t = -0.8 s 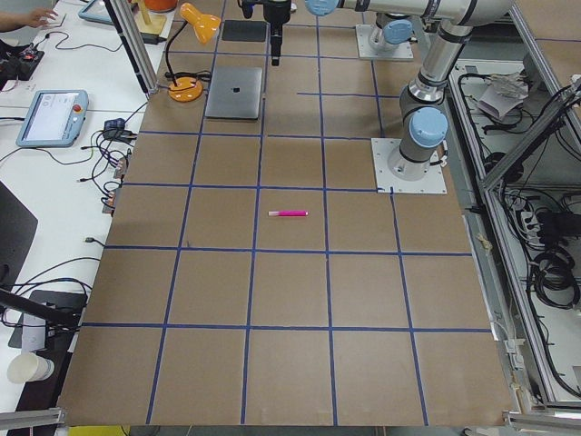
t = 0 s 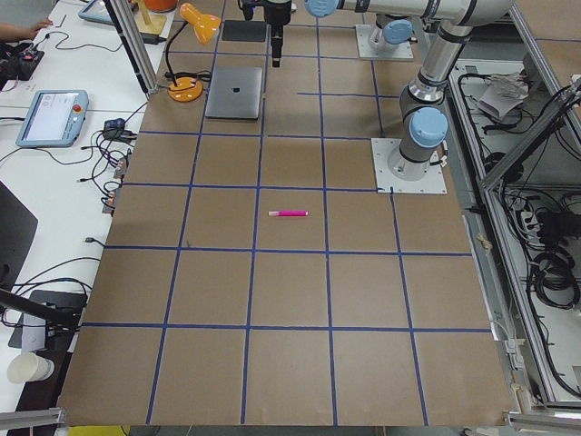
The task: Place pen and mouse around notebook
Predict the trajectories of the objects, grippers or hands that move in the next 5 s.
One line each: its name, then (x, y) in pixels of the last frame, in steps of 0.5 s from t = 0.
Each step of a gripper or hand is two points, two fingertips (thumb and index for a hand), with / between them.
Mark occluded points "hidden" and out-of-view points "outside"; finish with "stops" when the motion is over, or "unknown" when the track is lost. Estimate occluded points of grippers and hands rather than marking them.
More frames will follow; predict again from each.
pink pen: (289, 213) (289, 213) (289, 213) (289, 213) (289, 213) (289, 213) (289, 213) (287, 214) (286, 210) (281, 169) (277, 129)
white computer mouse: (285, 7) (285, 7) (285, 7) (285, 7) (285, 7) (285, 7) (285, 7) (268, 6) (249, 5) (246, 13) (243, 21)
right gripper: (276, 67)/(276, 62) (280, 100)/(280, 94) (285, 133)/(285, 126) (286, 182)/(286, 174) (287, 219)/(287, 209) (286, 221)/(286, 210) (286, 224)/(286, 211) (285, 221)/(285, 212) (284, 213)/(284, 208) (281, 172)/(279, 168) (279, 131)/(275, 128)
left gripper: outside outside outside outside (289, 6)/(289, 0) (289, 8)/(289, 1) (288, 10)/(288, 3) (271, 10)/(271, 2) (251, 10)/(251, 2) (246, 14)/(246, 6) (241, 17)/(240, 9)
human hand: (43, 28)/(54, 23) (35, 41)/(44, 37) (27, 54)/(34, 51) (24, 58)/(31, 55) stops

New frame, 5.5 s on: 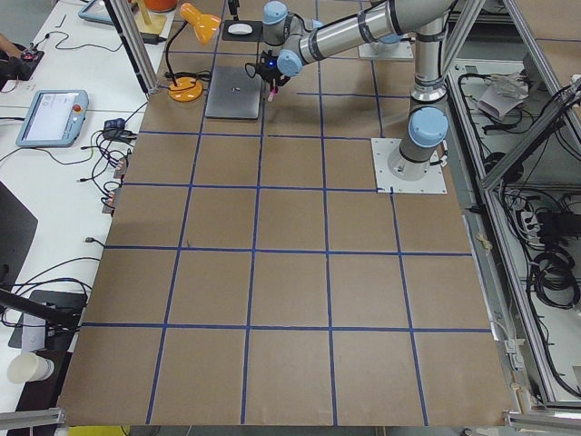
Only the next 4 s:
pink pen: (273, 89) (281, 91) (287, 93) stops
right gripper: (276, 90)/(271, 88) (284, 92)/(278, 91) (291, 92)/(281, 89) (294, 85)/(278, 78) (289, 77)/(284, 71) stops
human hand: (23, 58)/(29, 55) (23, 58)/(29, 55) (23, 58)/(29, 55) (24, 56)/(31, 52) (31, 43)/(43, 35) (35, 37)/(51, 26) (37, 36)/(54, 26) (41, 34)/(60, 25) (44, 33)/(63, 25)

